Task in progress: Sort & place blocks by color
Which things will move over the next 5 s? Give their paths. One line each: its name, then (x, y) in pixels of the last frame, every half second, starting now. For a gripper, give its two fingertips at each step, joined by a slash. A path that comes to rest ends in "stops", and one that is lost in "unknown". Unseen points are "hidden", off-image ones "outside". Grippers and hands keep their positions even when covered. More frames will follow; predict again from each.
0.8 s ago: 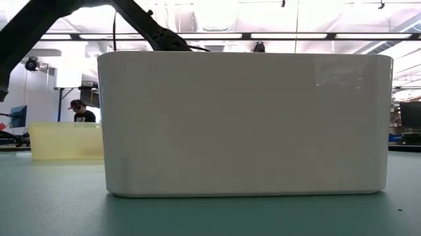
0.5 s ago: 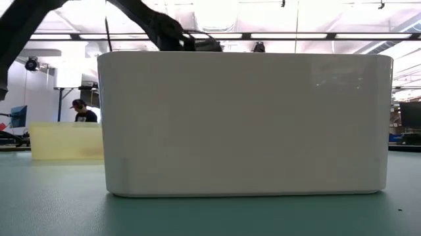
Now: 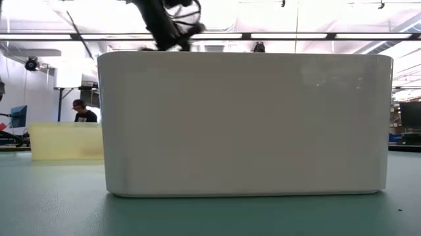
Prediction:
robot's left gripper: (183, 77)/(190, 73) (111, 92)/(120, 93) (73, 130)/(82, 133) (72, 134)/(83, 137) (76, 132)/(91, 135) (115, 87)/(128, 83) (122, 11)/(121, 3) (95, 11)/(95, 11) (81, 20)/(81, 20) (84, 30)/(84, 30) (95, 46)/(95, 46)
robot's right gripper: outside outside outside outside outside outside outside (265, 8)/(265, 8) (279, 14)/(279, 14) (291, 21)/(291, 21) (309, 33)/(309, 33)

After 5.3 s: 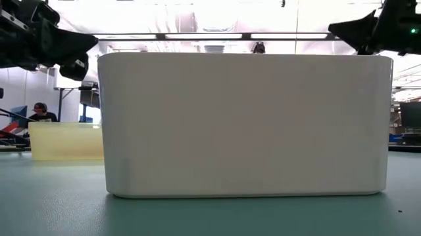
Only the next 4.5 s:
robot's right gripper: (316, 36)/(316, 36) (314, 41)/(314, 41) (313, 44)/(313, 44) stops

